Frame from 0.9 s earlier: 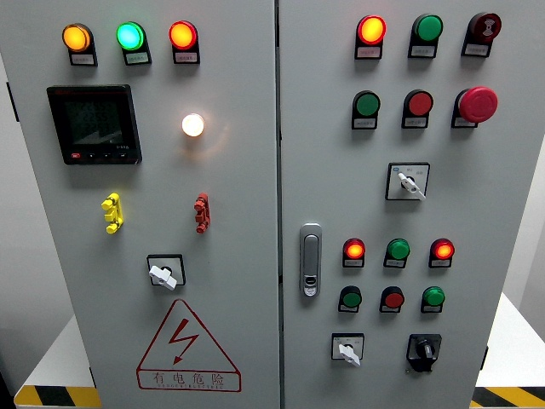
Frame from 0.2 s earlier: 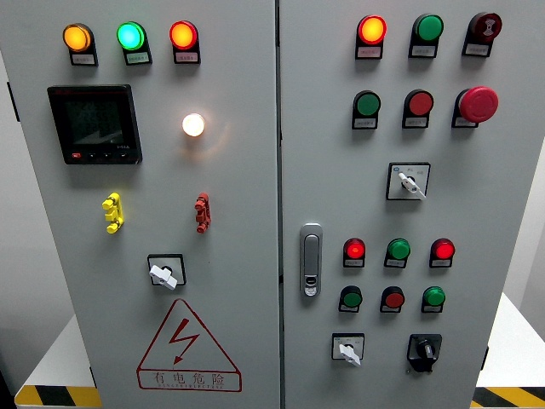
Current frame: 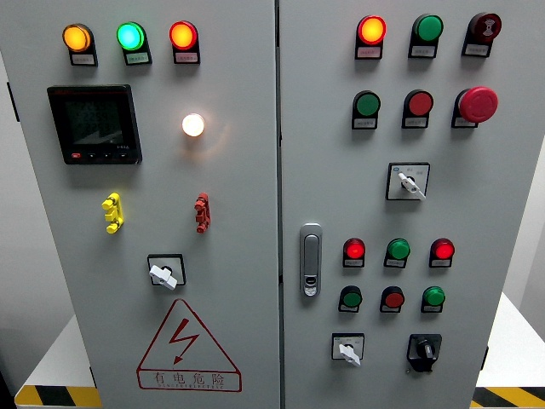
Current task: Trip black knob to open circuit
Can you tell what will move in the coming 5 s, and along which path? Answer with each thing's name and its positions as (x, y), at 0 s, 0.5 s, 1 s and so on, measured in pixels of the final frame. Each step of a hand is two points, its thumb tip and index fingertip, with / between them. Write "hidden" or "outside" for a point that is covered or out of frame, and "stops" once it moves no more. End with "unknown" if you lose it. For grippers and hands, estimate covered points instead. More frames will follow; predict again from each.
robot hand: outside outside outside outside outside outside outside (441, 407)/(440, 394) (437, 406)/(436, 382) (433, 401)/(431, 375) (434, 396)/(432, 370)

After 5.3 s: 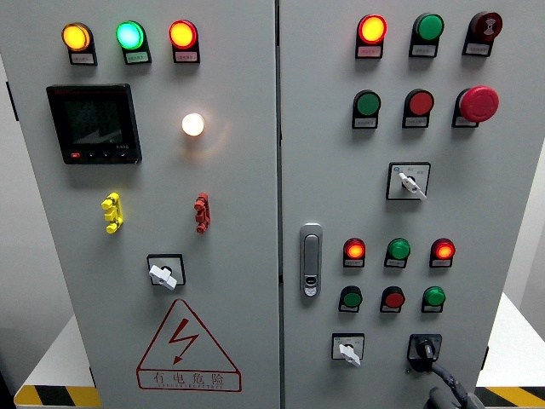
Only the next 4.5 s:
robot hand: (434, 392)/(433, 367) (429, 389)/(432, 364) (423, 391)/(428, 366) (420, 391)/(424, 367) (416, 390)/(421, 367) (417, 391)/(420, 367) (426, 390)/(429, 365) (434, 388)/(433, 361) (441, 399)/(439, 372) (453, 407)/(452, 389)

